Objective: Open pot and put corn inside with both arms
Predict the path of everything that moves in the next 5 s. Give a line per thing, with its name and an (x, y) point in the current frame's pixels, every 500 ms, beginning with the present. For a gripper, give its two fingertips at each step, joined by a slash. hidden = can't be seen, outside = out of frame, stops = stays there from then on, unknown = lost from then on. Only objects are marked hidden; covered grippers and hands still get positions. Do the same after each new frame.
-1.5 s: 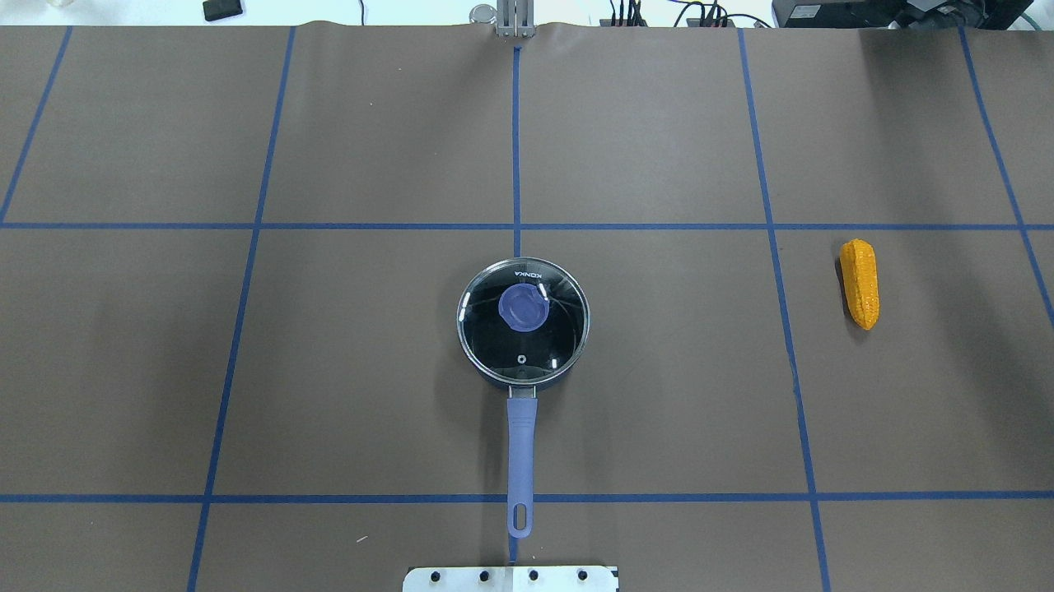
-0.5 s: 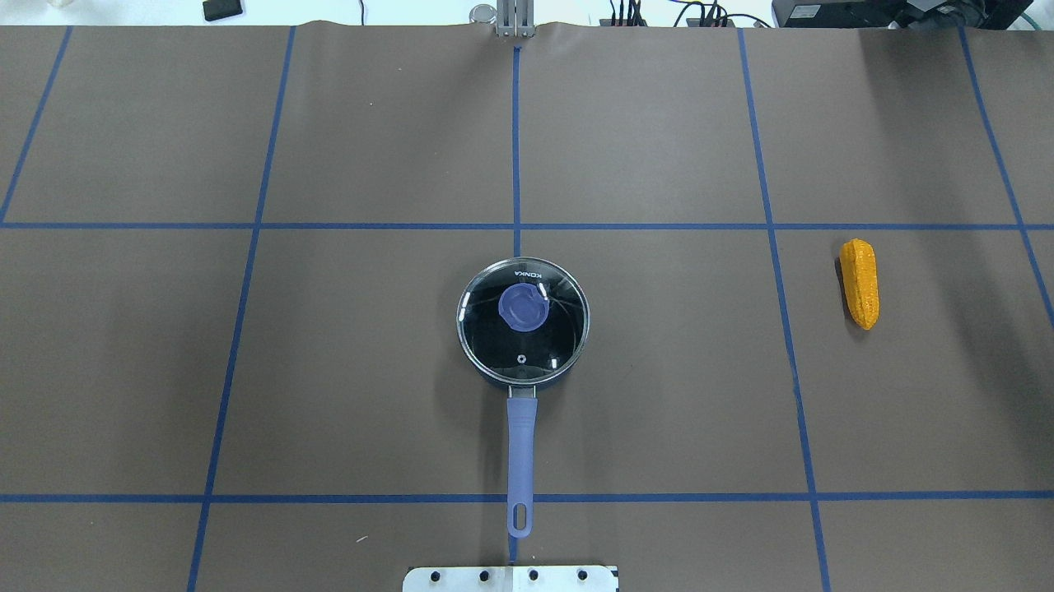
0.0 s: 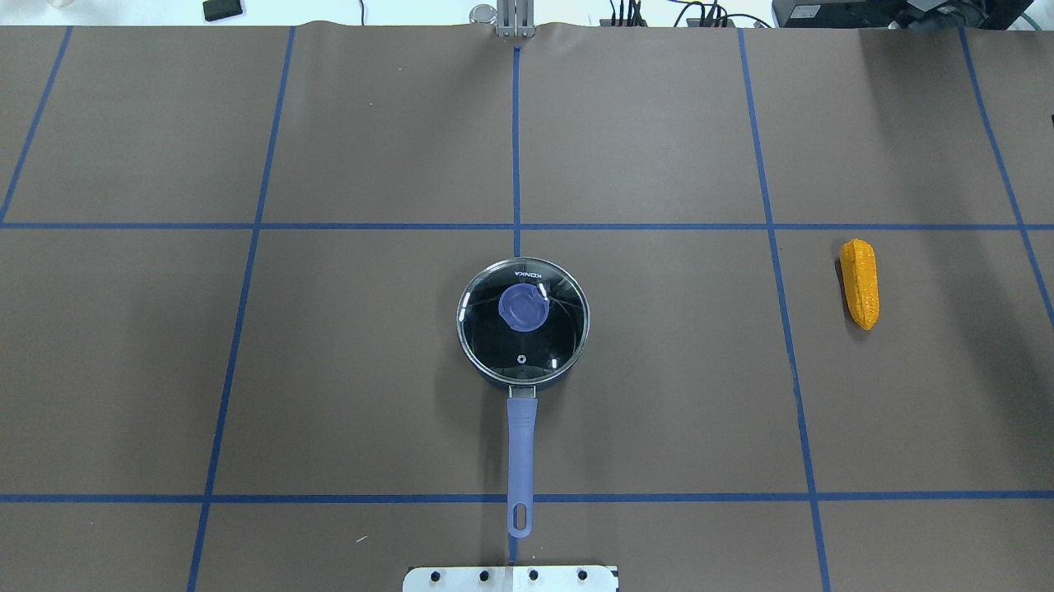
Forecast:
robot's left gripper: outside outside (115, 104)/(185, 91) (307, 190)/(381, 170) (426, 264)/(502, 244) (480, 309)/(552, 292) (491, 300)/(561, 287) (491, 288)/(558, 277) (489, 287)/(554, 276) (495, 288)/(552, 279) (500, 288)/(549, 280)
robot's right gripper: outside (964, 97)/(1016, 103) (864, 138)/(917, 135) (856, 185)/(910, 178) (852, 243)/(906, 235) (836, 270)/(891, 260) (831, 271)/(885, 261) (830, 279)/(885, 268) (822, 287)/(874, 274) (820, 287)/(866, 275) (820, 286)/(861, 275)

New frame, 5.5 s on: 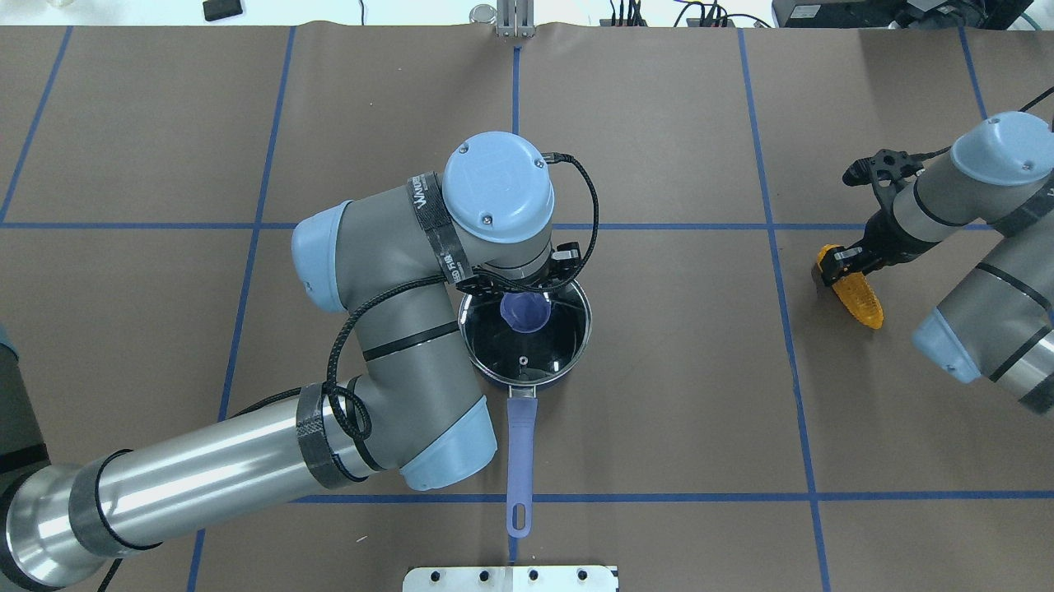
dark pot with blue handle: (524, 349) (525, 350) (525, 350) (525, 350) (524, 351) (521, 353) (521, 359) (523, 368) stops
glass lid with blue knob: (524, 321) (525, 322) (525, 322) (525, 322) (524, 323) (521, 325) (521, 330) (521, 339) (519, 349) stops
yellow corn cob: (851, 286) (848, 284) (848, 280) (846, 271) (846, 252) (845, 233) (845, 225) (844, 224) stops
robot's left gripper: (503, 289)/(544, 281) (506, 289)/(541, 282) (498, 289)/(549, 280) (488, 292)/(547, 282) (489, 298)/(543, 289) (496, 303)/(542, 295) (498, 306)/(539, 299) (501, 313)/(541, 307) (498, 311)/(531, 306) (481, 315)/(542, 307) (481, 328)/(552, 322)
robot's right gripper: (823, 283)/(854, 276) (828, 282)/(848, 277) (828, 279)/(849, 274) (826, 267)/(848, 264) (821, 237)/(843, 235) (824, 219)/(846, 218) stops

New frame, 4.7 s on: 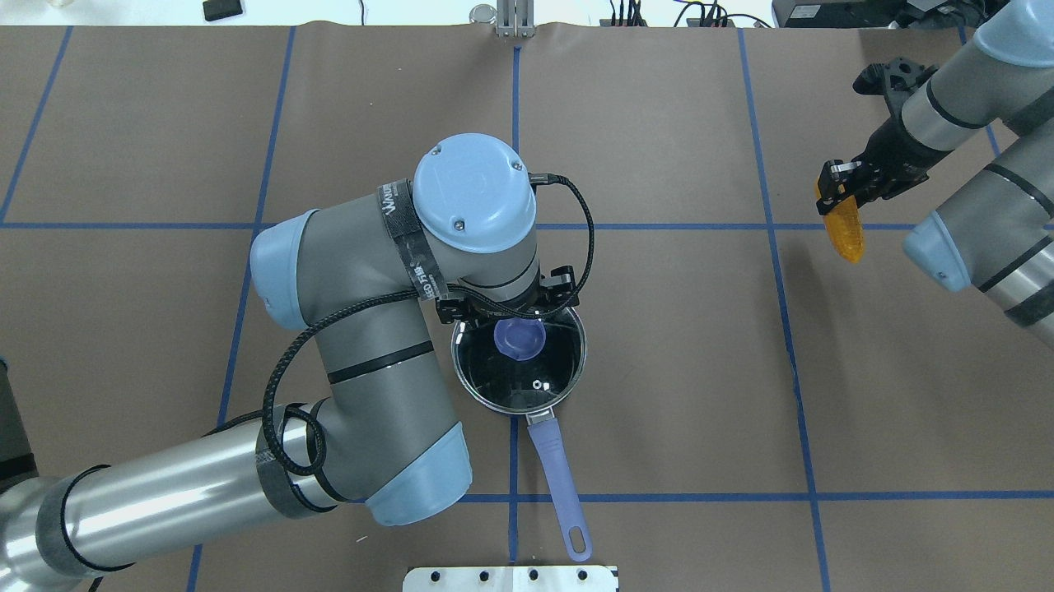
glass lid with blue knob: (519, 349) (519, 349) (519, 349) (519, 349) (519, 349) (518, 347) (516, 344) (506, 333) (444, 299) (324, 273) (230, 262)
yellow corn cob: (842, 217) (842, 217) (840, 217) (840, 217) (840, 217) (840, 217) (840, 217) (837, 215) (816, 203) (751, 196) (668, 200)
robot's left gripper: (480, 318)/(548, 309) (482, 339)/(552, 334) (487, 344)/(551, 341) (496, 344)/(545, 342) (490, 340)/(549, 339) (489, 334)/(546, 334) (493, 330)/(542, 330) (490, 318)/(541, 317) (419, 280)/(471, 281) (282, 248)/(333, 257) (181, 240)/(226, 253)
robot's right gripper: (819, 212)/(842, 211) (819, 212)/(842, 211) (818, 212)/(841, 211) (818, 212)/(841, 211) (818, 212)/(841, 211) (818, 212)/(841, 211) (818, 211)/(841, 211) (816, 210)/(838, 209) (795, 194)/(818, 195) (731, 182)/(755, 186) (656, 180)/(681, 186)

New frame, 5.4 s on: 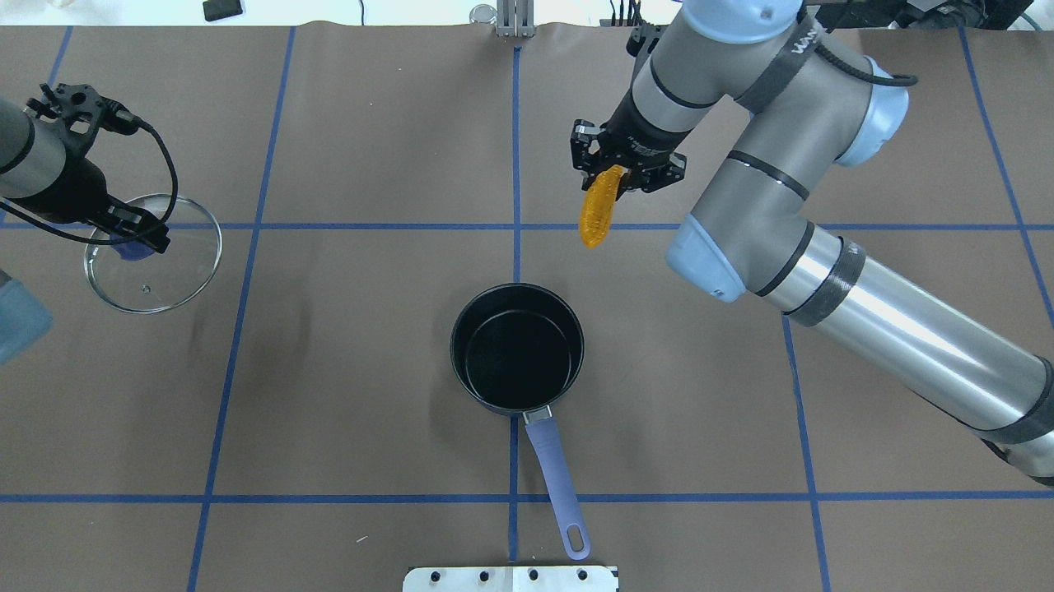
glass lid with blue knob: (153, 253) (124, 266) (100, 288) stops
yellow corn cob: (599, 204) (540, 256) (506, 319) (504, 334) (509, 338) (517, 346) stops
robot's left gripper: (122, 230)/(164, 245) (93, 245)/(129, 260) (68, 267)/(103, 282) (60, 274)/(96, 289) (63, 274)/(99, 289) (56, 269)/(105, 288) (59, 268)/(108, 288) (36, 243)/(83, 259) outside/(31, 231) outside outside
robot's right gripper: (587, 189)/(612, 198) (532, 229)/(559, 238) (494, 296)/(522, 303) (495, 307)/(523, 313) (498, 309)/(526, 315) (510, 321)/(537, 326) (491, 309)/(552, 319) (554, 241)/(621, 244) (723, 158)/(787, 146) (888, 134)/(949, 117) (1001, 129)/outside

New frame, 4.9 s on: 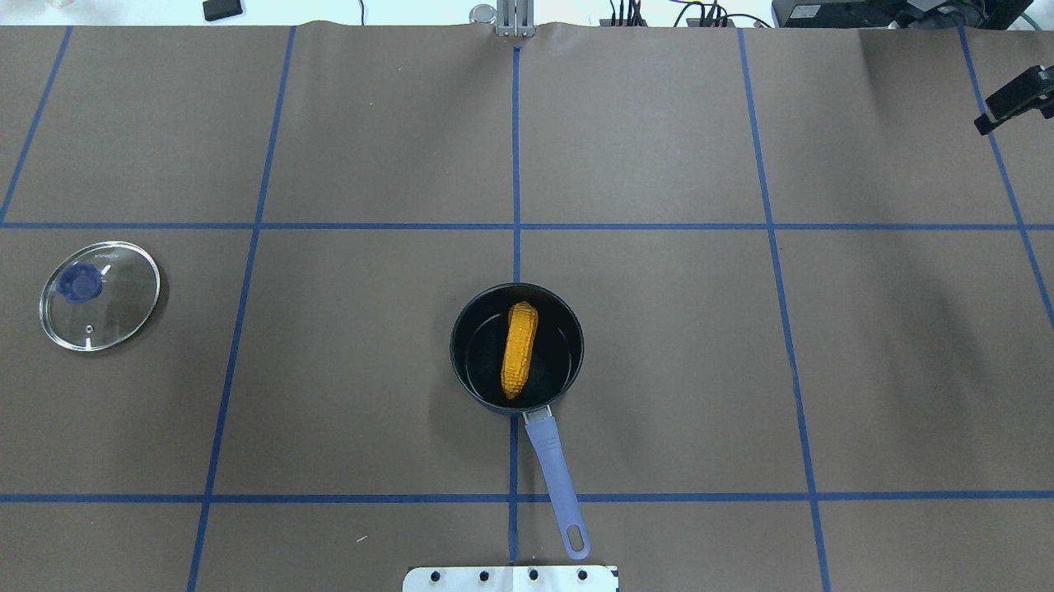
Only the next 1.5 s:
robot's right gripper: (979, 131)/(1037, 116) (1043, 127)/outside outside outside

